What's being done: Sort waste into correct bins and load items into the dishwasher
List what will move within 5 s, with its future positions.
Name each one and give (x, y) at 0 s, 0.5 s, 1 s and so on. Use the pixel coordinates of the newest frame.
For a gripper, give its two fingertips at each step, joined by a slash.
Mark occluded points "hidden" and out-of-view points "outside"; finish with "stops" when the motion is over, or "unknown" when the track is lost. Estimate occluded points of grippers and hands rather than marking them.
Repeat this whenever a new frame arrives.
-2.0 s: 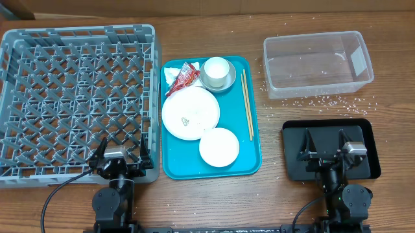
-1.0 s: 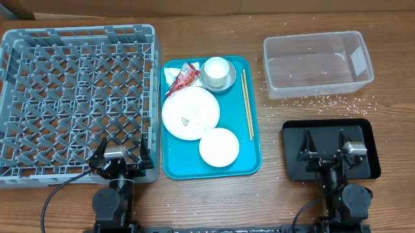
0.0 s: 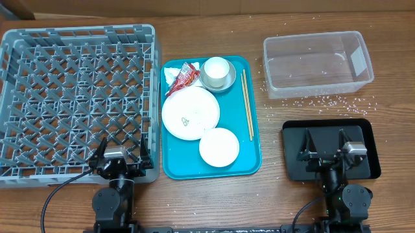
white cup: (217, 71) (217, 71) (217, 71) (217, 71) (217, 71) (217, 71) (217, 71) (217, 71) (203, 63) (134, 21) (112, 45)
robot's left gripper: (106, 139)/(141, 135) (100, 127)/(143, 134) (90, 70)/(137, 80) (162, 16)/(189, 28) (202, 30)/(233, 46) (222, 55)/(237, 64) (219, 67)/(227, 72) (227, 72)/(229, 73) (223, 63)/(223, 63) (130, 17)/(130, 17) (101, 37)/(100, 37)

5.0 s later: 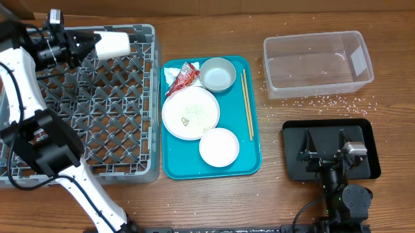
white cup: (112, 45) (109, 55) (109, 62) (103, 69) (102, 72) (103, 72) (104, 72) (102, 74) stops
robot's left gripper: (101, 37)/(100, 37) (97, 49)/(97, 48) (95, 63)/(94, 60) (88, 74)/(88, 69) (56, 65)/(58, 61) (112, 56)/(112, 56) (107, 65)/(107, 65) (96, 69)/(96, 69) (81, 66)/(81, 66) (119, 59)/(119, 59) (117, 74)/(117, 74)

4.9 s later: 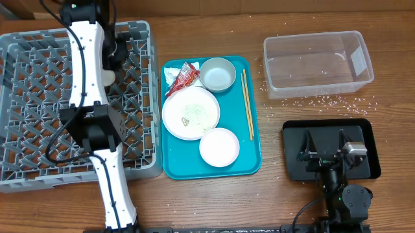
grey bowl: (217, 75) (217, 75) (217, 75) (217, 75) (217, 75) (217, 75) (217, 75) (217, 75) (217, 75) (216, 67) (140, 55)
robot's left gripper: (119, 71)/(119, 71) (106, 75)/(106, 75) (101, 72)/(101, 72) (84, 67)/(84, 67) (89, 40)/(101, 35) (197, 44)/(221, 49) (222, 70)/(240, 78) (228, 79)/(239, 86) (229, 85)/(230, 85) (232, 73)/(232, 74) (152, 42)/(152, 42)

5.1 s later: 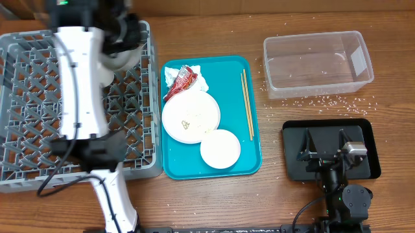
grey bowl: (121, 53) (102, 85) (102, 94) (105, 86) (106, 90) (99, 101) (92, 112) hidden (91, 114) stops
robot's left gripper: (136, 46)/(136, 46) (118, 79)/(118, 78) (98, 86)/(98, 86) (100, 80)/(100, 80) (106, 86)/(106, 86) (91, 99)/(93, 97) (27, 120)/(48, 100) (104, 78)/(111, 74) (174, 52)/(194, 55) (179, 72)/(197, 75) (183, 77)/(193, 79)

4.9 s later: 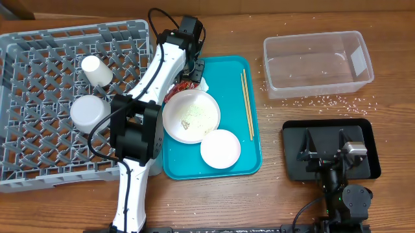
red wrapper: (181, 87) (190, 72) (200, 57) (255, 30) (291, 72) (291, 70) stops
crumpled white napkin: (186, 78) (186, 78) (186, 78) (186, 78) (186, 78) (186, 78) (186, 78) (186, 79) (195, 63) (240, 16) (299, 31)
robot's left gripper: (182, 75)/(196, 78) (188, 77)/(188, 77) (210, 27)/(210, 27) outside (298, 30)/(318, 35) (205, 34)/(223, 36) (188, 67)/(202, 69) (193, 81)/(194, 81) (199, 58)/(199, 58) (237, 8)/(237, 8) (298, 39)/(308, 44)

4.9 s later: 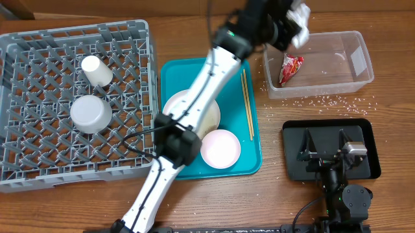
crumpled white napkin: (298, 25) (300, 55) (300, 67) stops
robot's left gripper: (296, 27)/(299, 28) (275, 39)/(294, 46) (195, 29)/(225, 27) (159, 56)/(190, 49) (193, 66)/(224, 67) (191, 65)/(215, 63) (222, 60)/(237, 56) (236, 77)/(249, 75) (231, 80)/(242, 79) (231, 81)/(242, 79) (232, 86)/(244, 84)

